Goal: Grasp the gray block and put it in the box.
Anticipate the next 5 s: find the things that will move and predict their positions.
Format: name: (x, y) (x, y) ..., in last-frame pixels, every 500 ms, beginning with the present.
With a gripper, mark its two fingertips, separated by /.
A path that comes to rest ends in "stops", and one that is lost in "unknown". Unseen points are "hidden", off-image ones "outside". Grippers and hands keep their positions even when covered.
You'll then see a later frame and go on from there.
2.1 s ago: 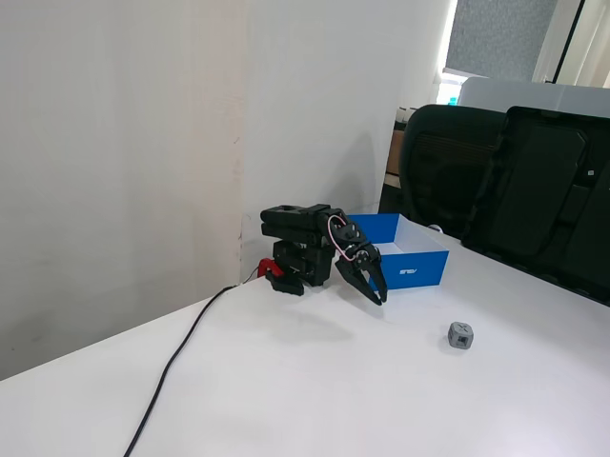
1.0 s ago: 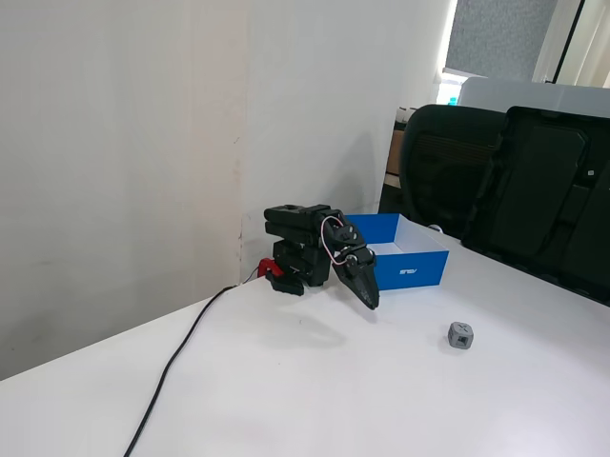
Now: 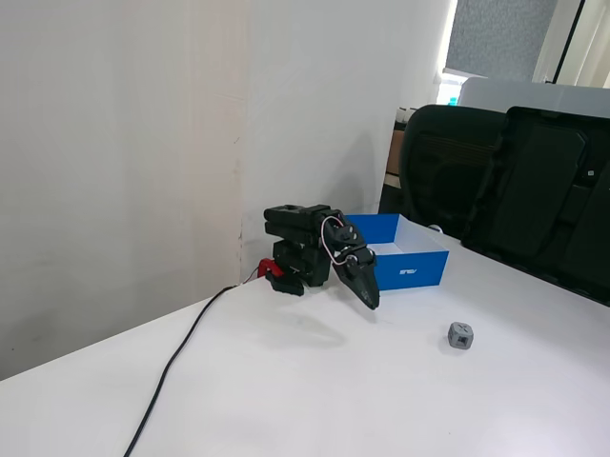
black gripper: (373, 309)/(377, 306) (370, 310)/(374, 308) (369, 300)/(372, 298) (381, 294)/(384, 293) (393, 288)/(396, 288) (405, 282)/(409, 284) (423, 296)/(426, 299) (439, 306)/(460, 325) (451, 307)/(478, 327) (450, 315)/(473, 337) (453, 319)/(472, 338)

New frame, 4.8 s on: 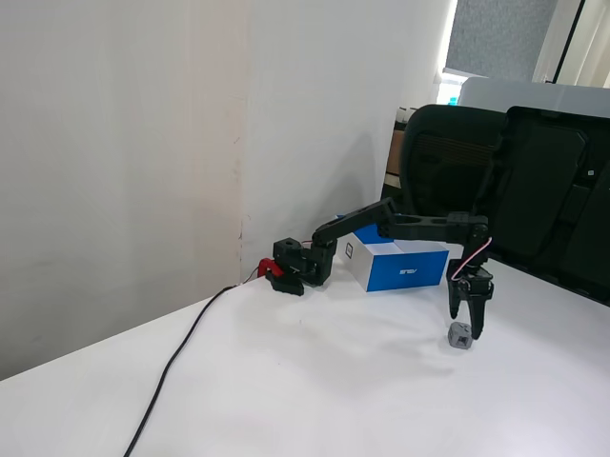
gray block: (460, 335) (460, 335) (461, 333) (457, 330) (454, 314) (451, 288) (441, 261) (427, 245) (411, 233) (398, 232) (390, 235)
black gripper: (454, 318)/(476, 339) (452, 321)/(466, 337) (449, 324)/(462, 340) (445, 320)/(458, 336) (442, 305)/(455, 320) (438, 280)/(452, 293) (429, 256)/(447, 266) (416, 243)/(435, 250) (402, 233)/(420, 237) (390, 231)/(408, 235) (383, 234)/(400, 237)

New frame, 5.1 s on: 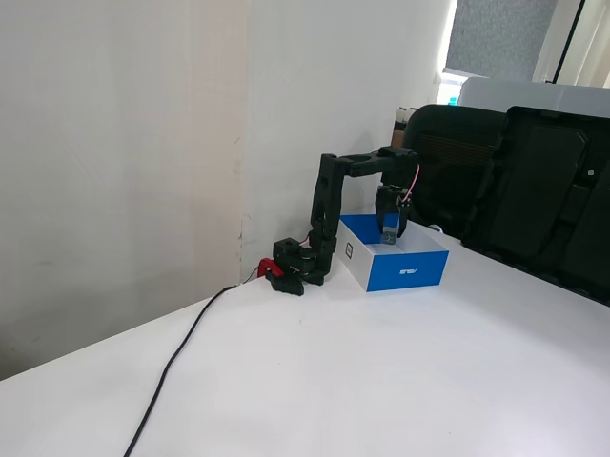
black gripper: (381, 234)/(398, 238) (383, 235)/(403, 240) (399, 235)/(409, 237) (411, 244)/(416, 246) (417, 259)/(421, 261) (409, 272)/(413, 274) (402, 285)/(406, 287) (395, 295)/(399, 296) (390, 298)/(394, 299) (384, 302)/(389, 301) (378, 305)/(383, 304)

